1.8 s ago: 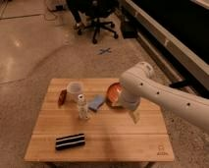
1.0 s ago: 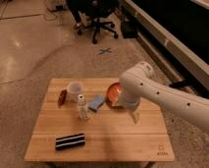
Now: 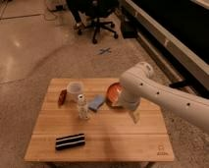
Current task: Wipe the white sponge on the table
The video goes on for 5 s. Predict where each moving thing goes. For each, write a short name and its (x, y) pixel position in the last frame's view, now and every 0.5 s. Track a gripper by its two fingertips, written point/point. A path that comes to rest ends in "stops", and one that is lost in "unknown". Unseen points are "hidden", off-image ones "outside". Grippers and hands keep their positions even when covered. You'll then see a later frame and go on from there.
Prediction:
blue sponge: (97, 103) (97, 103) (97, 103) (97, 103) (97, 103) (96, 103) (96, 103) (98, 105) (102, 109) (112, 116) (117, 122)
robot's right gripper: (133, 121)/(112, 106) (132, 120)/(112, 105) (122, 113)/(103, 101) (111, 110)/(92, 101) (102, 108)/(84, 100) (99, 104)/(81, 98) (104, 103)/(88, 97) (101, 103)/(95, 101) (102, 105)/(101, 104) (113, 111)/(112, 111) (118, 117)/(117, 116)

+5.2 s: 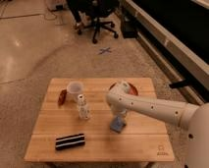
blue sponge: (119, 124) (113, 128) (108, 128) (102, 125) (100, 117) (106, 110) (117, 112) (125, 119) (125, 127) (117, 129) (110, 131)
red bowl: (124, 94) (124, 94) (124, 94) (124, 94) (124, 94) (125, 94) (129, 92) stops
robot's right gripper: (118, 119)/(117, 119) (113, 124)/(112, 123) (106, 124)/(104, 123) (99, 119)/(98, 118) (97, 111)/(96, 110) (104, 105)/(103, 105) (115, 106)/(114, 106) (123, 113)/(122, 112) (122, 122)/(121, 121) (115, 127)/(109, 124) (112, 127)/(96, 121)

